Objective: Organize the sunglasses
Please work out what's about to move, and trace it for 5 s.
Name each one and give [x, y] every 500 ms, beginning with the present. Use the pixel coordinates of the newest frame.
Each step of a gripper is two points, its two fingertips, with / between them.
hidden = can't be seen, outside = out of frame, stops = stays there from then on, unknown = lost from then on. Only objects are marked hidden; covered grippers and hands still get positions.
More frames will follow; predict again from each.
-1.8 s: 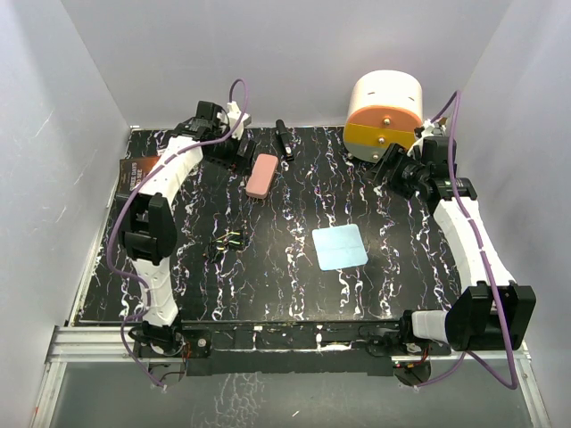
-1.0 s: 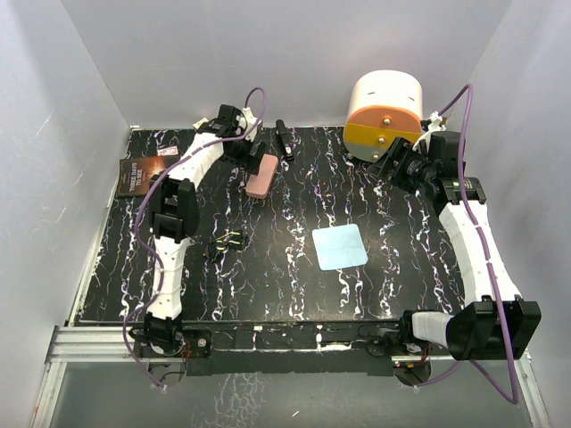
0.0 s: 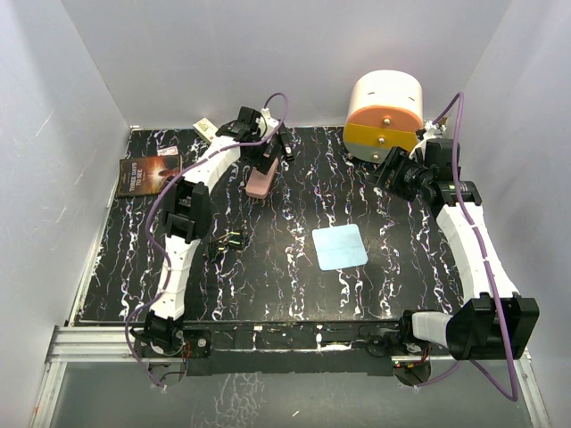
pink glasses case: [261, 176] [261, 176] [264, 177] [266, 180] [267, 186] [302, 230] [293, 222] [287, 216] stops
robot's left gripper: [246, 160]/[267, 172] [248, 159]/[269, 172] [251, 162]/[272, 174] [256, 172]/[276, 186] [262, 184]/[275, 192] [293, 223]/[304, 235] [302, 232]/[311, 237] [285, 219]/[293, 221] stops
robot's right gripper: [368, 179]/[385, 186] [368, 182]/[384, 189] [367, 183]/[383, 190] [367, 182]/[383, 190] [367, 182]/[384, 190] [369, 188]/[386, 196] [373, 194]/[390, 202] [360, 194]/[378, 202] [318, 200]/[334, 210] [299, 197]/[315, 209] [296, 201]/[306, 210]

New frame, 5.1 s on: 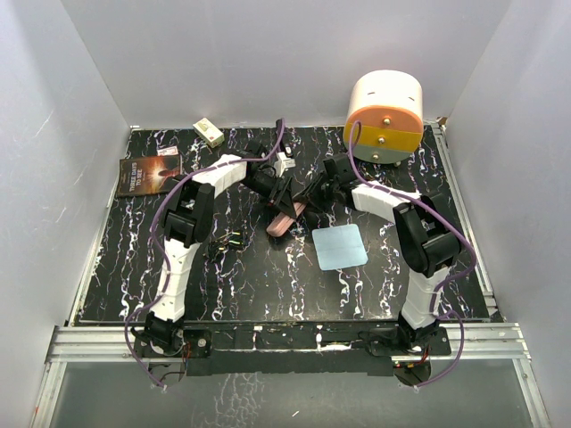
pink glasses case: [289, 217] [287, 214] [296, 226] [295, 226] [294, 222] [291, 219] [292, 217] [298, 217] [296, 211] [290, 205] [288, 206]
robot's left gripper: [286, 219]/[295, 219] [277, 205]/[292, 213] [276, 201]/[290, 223] [276, 200]/[291, 223] [282, 204]/[297, 227] [286, 215]/[300, 238] [280, 218]/[290, 235] [282, 222]/[286, 228] [278, 210]/[282, 213] [279, 214]/[285, 217] [268, 205]/[284, 216]
robot's right gripper: [297, 202]/[301, 205] [297, 200]/[303, 205] [304, 211]/[309, 216] [302, 211]/[308, 216] [302, 207]/[308, 213] [300, 203]/[305, 209] [299, 203]/[304, 209] [302, 203]/[310, 214] [331, 169]/[343, 185] [329, 182]/[342, 197] [328, 189]/[342, 204]

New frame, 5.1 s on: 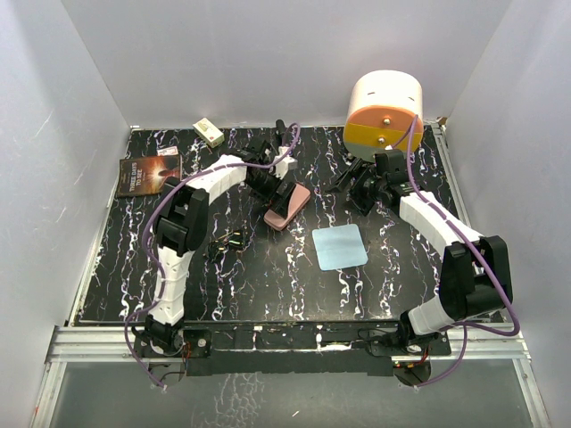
pink glasses case: [287, 207] [287, 207] [287, 207] [287, 208] [287, 209] [287, 208] [288, 208] [289, 194] [300, 183] [302, 169] [299, 169]
robot's left gripper: [269, 206]/[285, 217] [266, 198]/[283, 214] [271, 196]/[288, 214] [275, 199]/[291, 217] [275, 205]/[290, 223] [277, 206]/[289, 221] [278, 207]/[290, 220] [282, 200]/[294, 205] [295, 196]/[301, 192] [301, 180]/[299, 173] [303, 183]/[301, 177]
robot's right gripper: [328, 189]/[342, 204] [326, 191]/[341, 204] [325, 194]/[339, 206] [324, 195]/[338, 207] [325, 193]/[340, 206] [326, 198]/[340, 211] [326, 199]/[340, 212] [330, 198]/[344, 211] [325, 195]/[336, 205] [325, 173]/[329, 177] [309, 164]/[312, 164]

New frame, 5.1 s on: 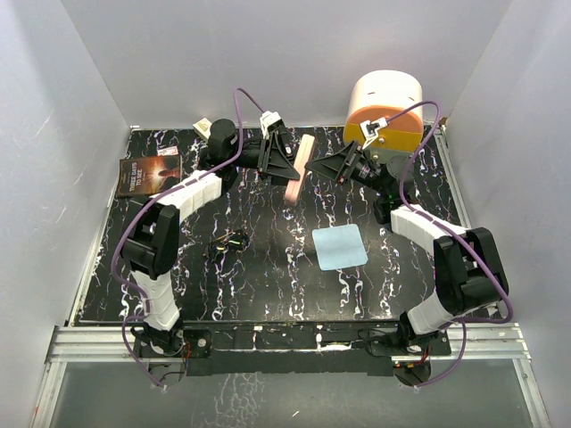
pink glasses case: [299, 169] [300, 171] [302, 172] [301, 170] [301, 167] [300, 167] [300, 167] [298, 167] [298, 171] [303, 182] [307, 192]
robot's left gripper: [302, 184]/[301, 178] [303, 184]/[302, 179] [304, 187]/[303, 183] [304, 184]/[303, 180] [303, 182]/[301, 177] [301, 180]/[298, 175] [297, 179]/[294, 173] [293, 176]/[290, 169] [290, 171]/[287, 165] [290, 163]/[290, 163] [289, 161]/[289, 161]
robot's right gripper: [306, 163]/[309, 164] [305, 164]/[307, 165] [301, 162]/[303, 163] [301, 159]/[301, 162] [302, 157]/[300, 160] [303, 157]/[300, 159] [304, 160]/[301, 162] [305, 165]/[302, 165] [304, 173]/[302, 172] [301, 193]/[301, 193] [303, 191]/[303, 192]

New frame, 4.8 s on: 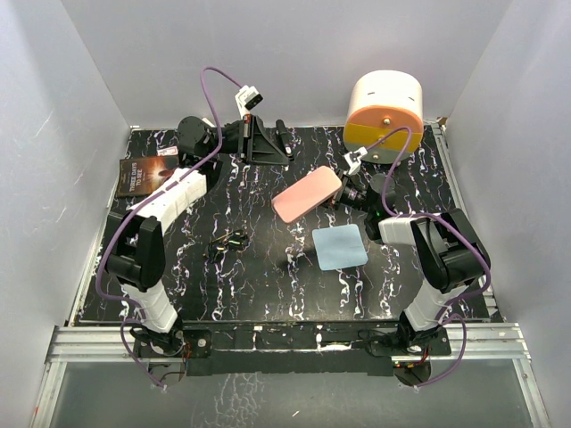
pink glasses case: [307, 194] [306, 188] [302, 183] [289, 180] [275, 180] [270, 181] [269, 183] [269, 177] [269, 174] [269, 174] [269, 179]
robot's left gripper: [289, 161]/[289, 161] [278, 144]/[278, 144] [261, 138]/[261, 138] [255, 147]/[255, 147] [254, 147]/[254, 147] [253, 148]/[253, 148] [253, 149]/[253, 149] [253, 148]/[253, 148] [251, 148]/[251, 148] [249, 146]/[249, 146] [246, 144]/[246, 144]
robot's right gripper: [302, 193]/[302, 193] [307, 196]/[307, 197] [302, 193]/[303, 194] [290, 192]/[290, 193] [277, 189]/[278, 190] [272, 189]/[272, 190] [274, 197]/[274, 199] [273, 193]/[276, 201] [275, 188]/[275, 188] [272, 152]/[272, 152] [277, 180]/[277, 181]

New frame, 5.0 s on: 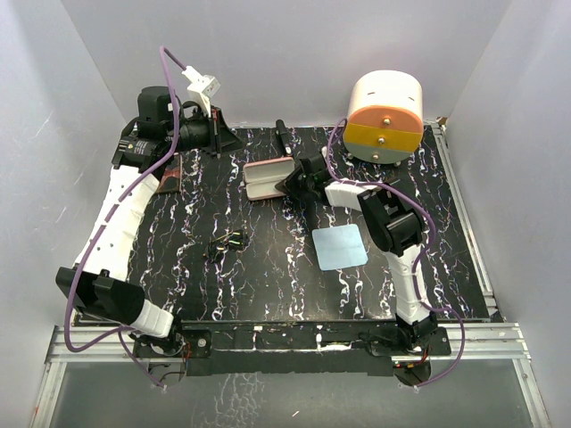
robot's left gripper: [246, 144]/[246, 144] [246, 144]/[246, 144] [246, 144]/[246, 144] [246, 144]/[246, 144] [248, 143]/[248, 143] [246, 146]/[253, 149] [248, 147]/[254, 150] [277, 182]/[290, 194] [276, 193]/[289, 205] stops
robot's right gripper: [278, 185]/[279, 186] [279, 191]/[279, 192] [270, 194]/[270, 194] [278, 188]/[278, 188] [281, 186]/[281, 186] [294, 182]/[298, 186] [334, 195]/[334, 195] [362, 226]/[372, 230] [366, 250]/[376, 254] [366, 257]/[374, 261] [368, 259]/[369, 259]

